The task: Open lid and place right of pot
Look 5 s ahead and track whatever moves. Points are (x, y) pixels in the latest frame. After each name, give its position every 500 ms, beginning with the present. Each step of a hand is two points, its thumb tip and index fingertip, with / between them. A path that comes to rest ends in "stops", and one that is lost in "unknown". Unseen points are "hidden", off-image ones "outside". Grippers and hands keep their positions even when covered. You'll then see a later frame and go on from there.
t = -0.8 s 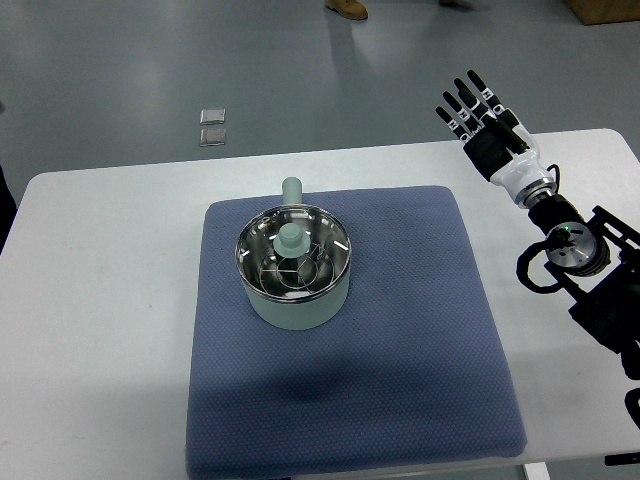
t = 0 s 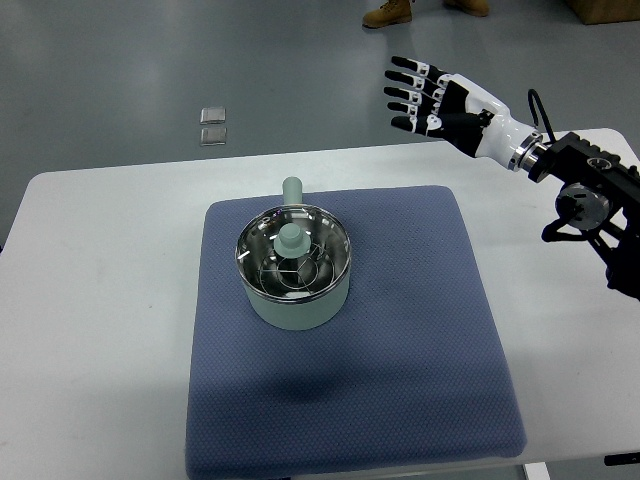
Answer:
glass lid with green knob: (293, 251) (293, 251) (293, 251) (293, 251) (293, 251) (292, 250) (299, 235) (310, 212) (369, 196) (418, 220) (417, 248)
black and white robot hand: (392, 122)/(393, 60) (362, 215)/(297, 163) (320, 229)/(247, 184) (315, 239)/(250, 206) (310, 244)/(261, 226) (305, 241)/(269, 233) (310, 224)/(278, 218) (321, 200)/(290, 193) (381, 184)/(353, 174) (429, 211)/(403, 199) (423, 219)/(402, 194)

